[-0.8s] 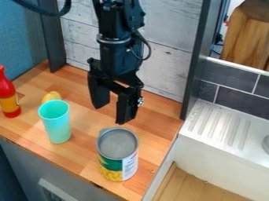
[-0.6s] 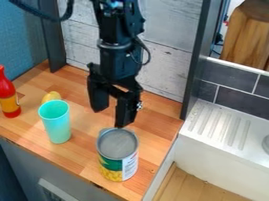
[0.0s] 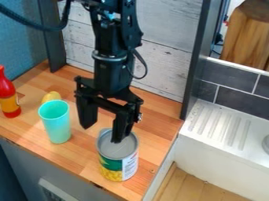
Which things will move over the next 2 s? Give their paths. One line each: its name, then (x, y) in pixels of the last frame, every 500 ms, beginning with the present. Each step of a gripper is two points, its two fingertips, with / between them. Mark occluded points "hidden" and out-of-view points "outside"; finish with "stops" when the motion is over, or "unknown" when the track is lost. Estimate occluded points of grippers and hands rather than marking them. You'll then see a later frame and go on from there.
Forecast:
corn can: (118, 154) (118, 154) (123, 149) (134, 134) (138, 118)
black robot gripper: (89, 126)/(116, 141) (89, 164)/(117, 179) (94, 175)/(121, 191) (107, 149)/(131, 164) (109, 127)/(132, 138)

